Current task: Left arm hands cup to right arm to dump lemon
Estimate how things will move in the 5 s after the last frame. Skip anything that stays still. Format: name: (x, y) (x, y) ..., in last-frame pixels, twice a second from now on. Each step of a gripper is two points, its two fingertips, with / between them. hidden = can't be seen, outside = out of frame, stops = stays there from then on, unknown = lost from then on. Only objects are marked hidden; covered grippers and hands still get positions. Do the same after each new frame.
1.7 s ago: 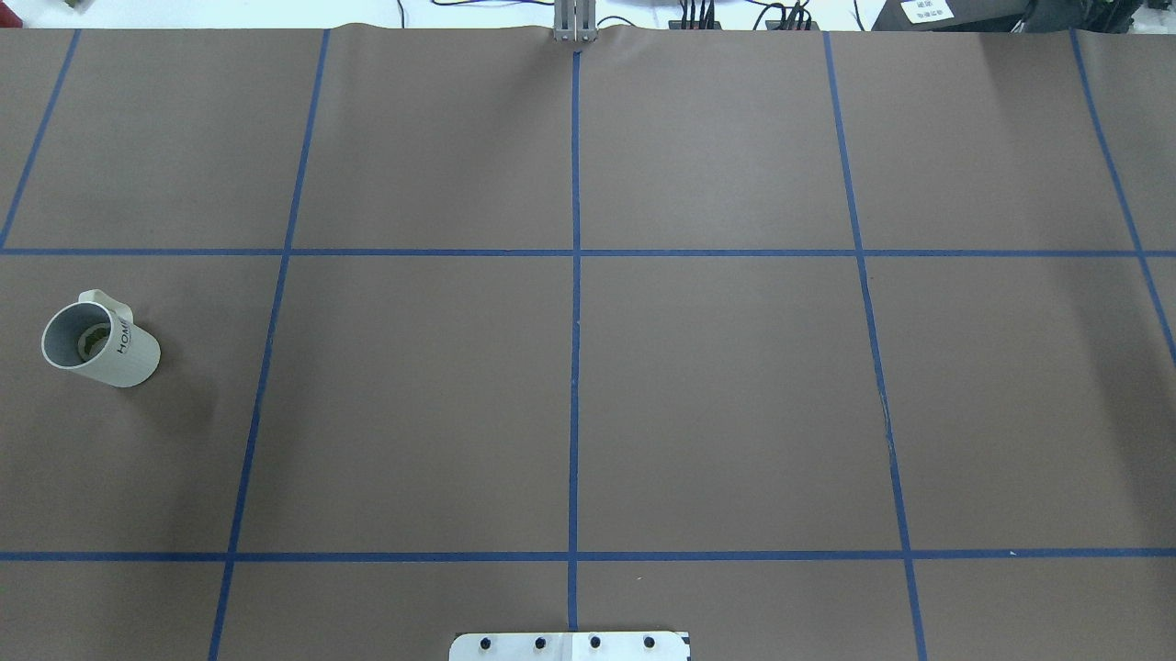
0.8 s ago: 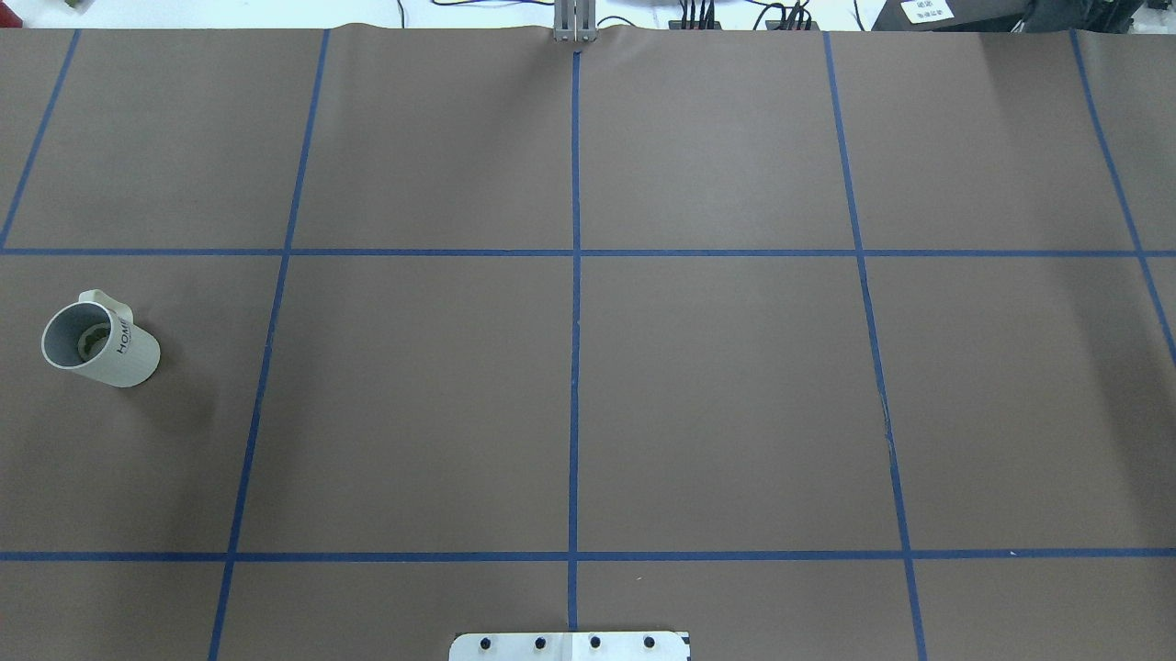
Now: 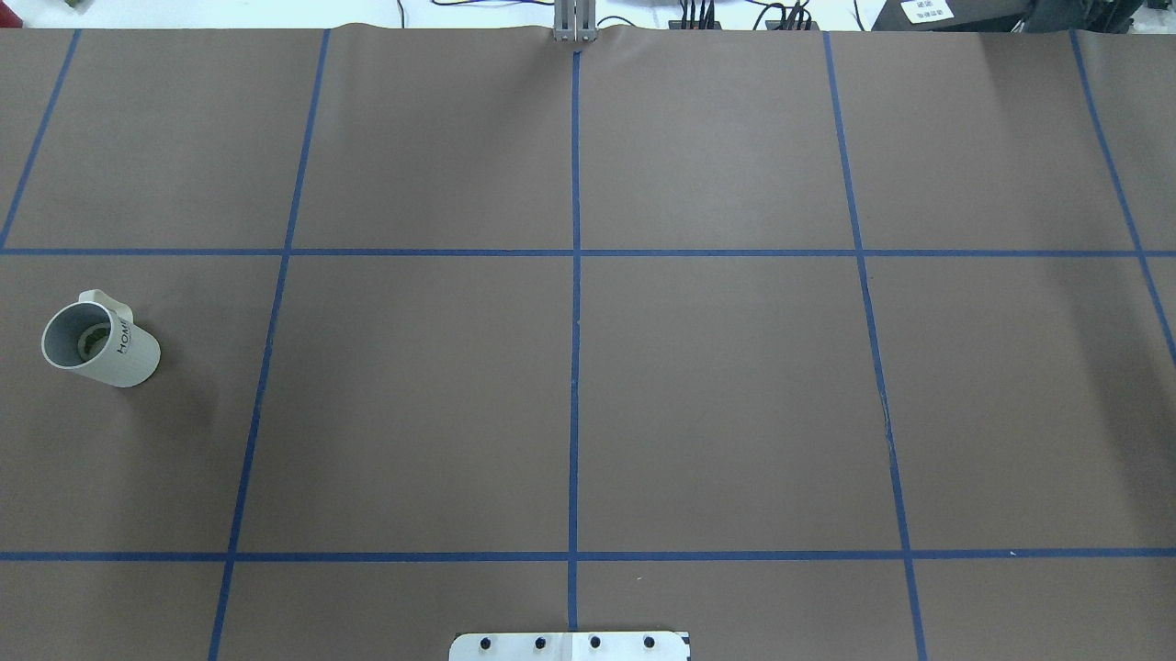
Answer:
white mug: (103, 343) (103, 343) (103, 343) (105, 343) (106, 343) (134, 321) (214, 217) (296, 123) (366, 94) (428, 103) (483, 128)
robot's left gripper: outside outside/(13, 272) outside/(62, 305) (15, 336)/(87, 329) (53, 346)/(84, 343) (100, 328)/(103, 328) (169, 219)/(172, 217) (270, 120)/(273, 119) (337, 95)/(339, 93) (407, 126)/(409, 124) (468, 146)/(470, 144)
robot's right gripper: outside outside outside outside outside outside (1060, 137)/(1127, 130) (829, 131)/(896, 110) (644, 185)/(709, 153) (568, 217)/(635, 174) (535, 230)/(601, 186)

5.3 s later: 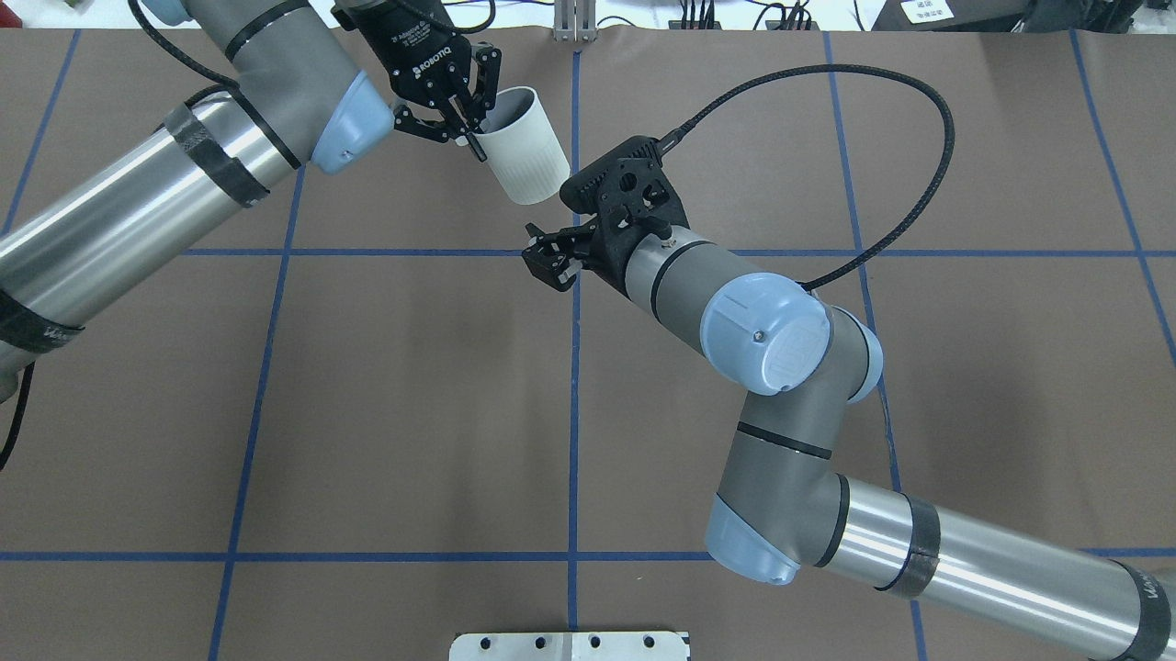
white mug: (522, 145) (541, 165) (555, 184) (563, 193) (568, 193) (571, 196) (575, 197) (591, 200) (722, 172) (899, 131) (1037, 188)
robot's left gripper: (484, 158)/(486, 156) (503, 176)/(506, 174) (519, 197)/(522, 195) (528, 212)/(531, 210) (533, 214)/(536, 212) (536, 218)/(539, 216) (521, 226)/(553, 204) (474, 193)/(544, 143) (426, 146)/(493, 94) (403, 134)/(467, 83) (393, 135)/(456, 86)
robot's right gripper: (532, 229)/(598, 186) (535, 231)/(601, 187) (536, 230)/(602, 187) (540, 228)/(605, 186) (542, 229)/(607, 187) (541, 229)/(605, 188) (544, 230)/(604, 195) (566, 235)/(625, 200) (690, 206)/(751, 175) (890, 162)/(961, 136) (1051, 209)/(1124, 185)

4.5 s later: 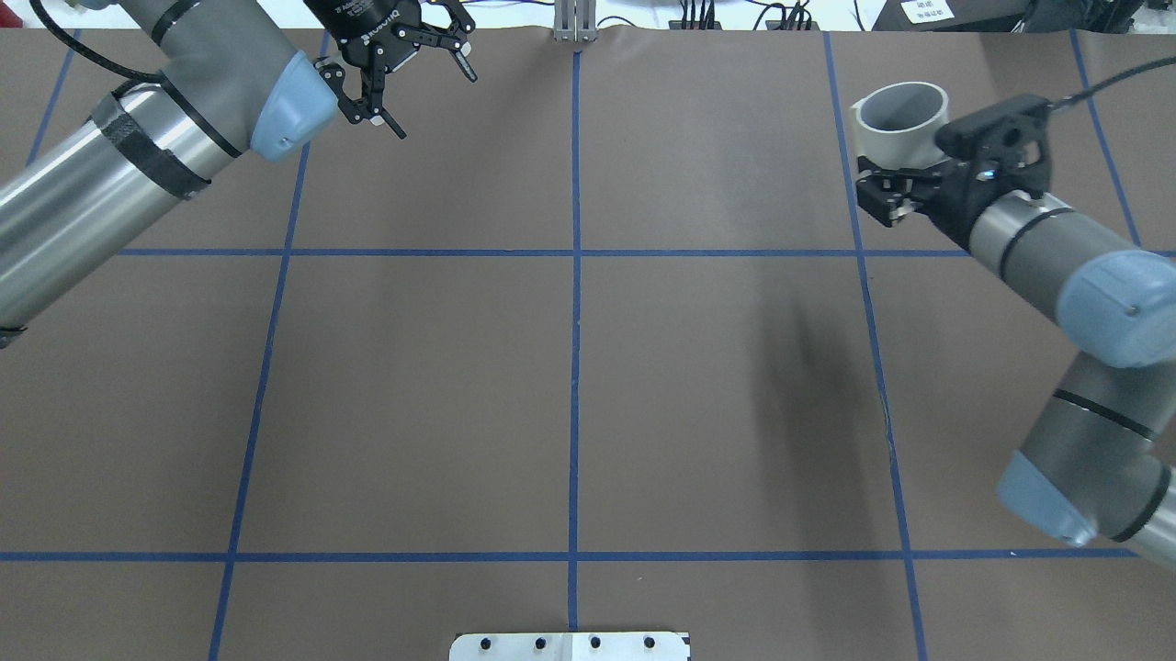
white mug: (900, 130) (1038, 189) (1172, 246) hidden hidden hidden hidden hidden hidden hidden hidden
robot's left gripper: (403, 134)/(466, 83) (393, 135)/(456, 86) (396, 135)/(458, 86) (401, 132)/(464, 83) (403, 131)/(467, 81) (408, 120)/(472, 70) (413, 106)/(478, 56) (414, 97)/(480, 48) (414, 93)/(481, 45) stops
robot's right gripper: (892, 162)/(963, 136) (1053, 210)/(1125, 186) outside outside outside outside outside outside outside outside outside

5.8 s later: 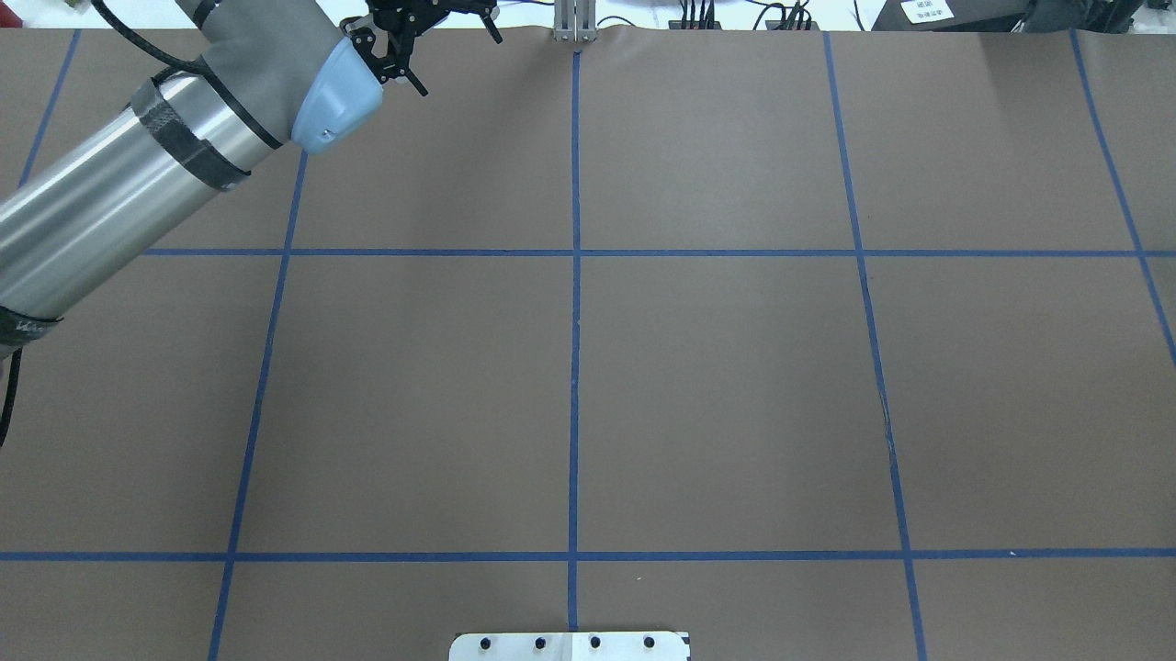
white mug: hidden hidden hidden hidden hidden hidden hidden hidden (1069, 11) (1009, 40) (747, 149)
robot's left gripper: (426, 91)/(493, 44) (428, 95)/(495, 49) (429, 99)/(496, 53) (432, 104)/(499, 60) (432, 113)/(499, 70) (432, 120)/(499, 78) (416, 129)/(483, 94) (414, 129)/(481, 94) (413, 130)/(480, 95) (420, 128)/(488, 93) (426, 133)/(494, 96)
robot's right gripper: outside outside outside outside outside outside outside outside (1043, 31)/(1124, 9) (873, 126)/(947, 92) (699, 189)/(766, 152)

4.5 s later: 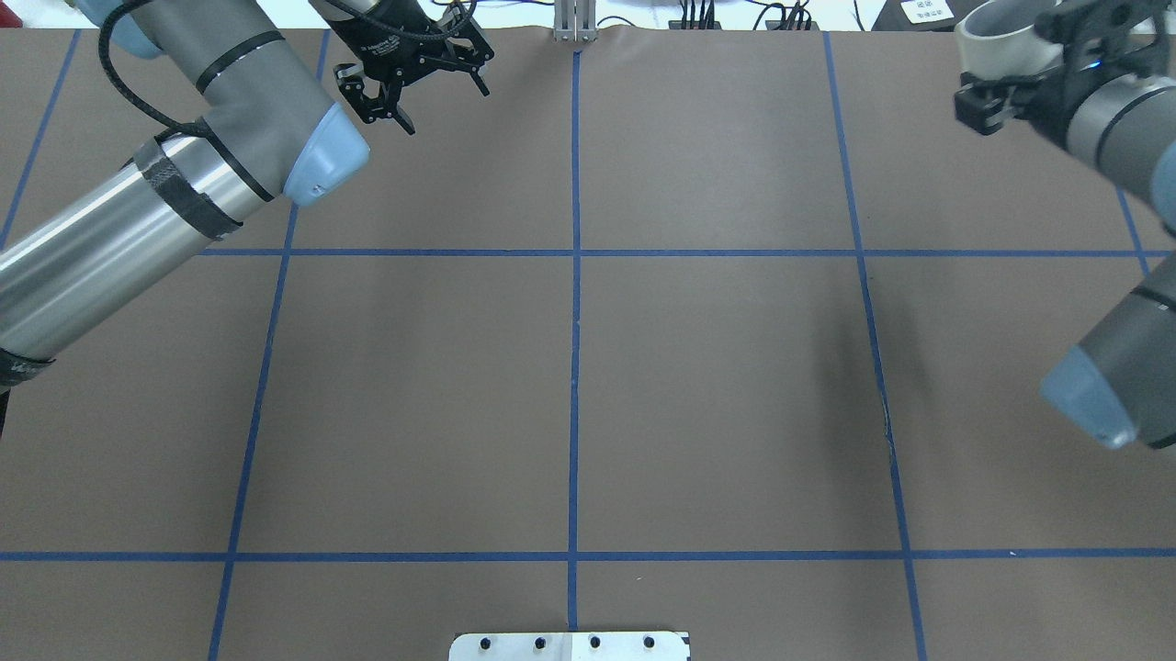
white mug: (1009, 40) (744, 150) (670, 169) (658, 174) stops
robot's left gripper: (420, 128)/(488, 93) (426, 133)/(494, 97) (448, 153)/(518, 115) (484, 163)/(552, 119) (538, 200)/(606, 155) (570, 215)/(634, 175) (590, 214)/(637, 184) (606, 207)/(639, 187) (611, 205)/(633, 191) (621, 199)/(623, 198) (617, 197)/(620, 195)
robot's right gripper: (871, 127)/(945, 92) (698, 190)/(765, 152) (635, 200)/(703, 163) (631, 203)/(699, 168) (632, 203)/(700, 169) (632, 204)/(700, 170) (632, 206)/(700, 171) stops

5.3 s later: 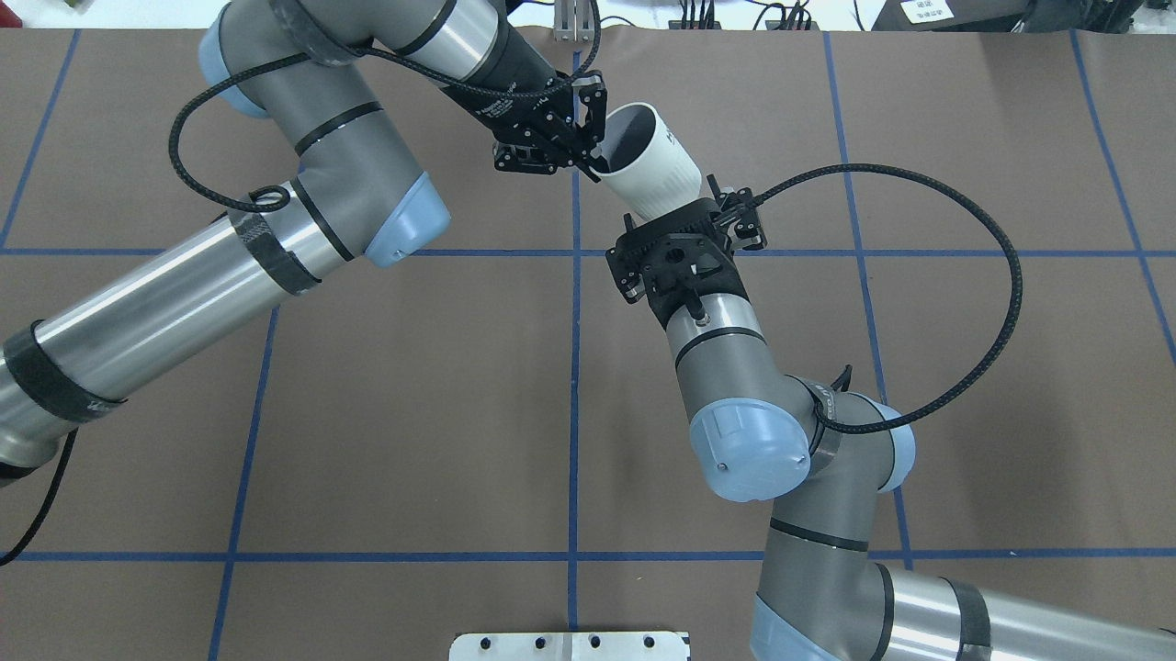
white mug: (647, 162) (580, 83) (482, 28) (358, 34) (235, 39) (137, 91) (72, 186) (95, 253) (101, 295) (105, 326) (105, 331)
robot's left gripper: (603, 175)/(605, 174) (540, 94)/(543, 93) (442, 37)/(444, 35) outside outside (89, 86)/(92, 86) (26, 176)/(29, 177) (52, 249)/(55, 249) (46, 296)/(48, 296) (59, 327)/(67, 327) (10, 329)/(74, 332)
robot's right gripper: (632, 217)/(707, 181) (631, 216)/(707, 181) (658, 182)/(734, 147) (757, 118)/(831, 84) (884, 103)/(959, 77) (964, 98)/(1041, 78) (1022, 119)/(1096, 102) (1097, 163)/(1169, 147) (1168, 204)/outside outside outside

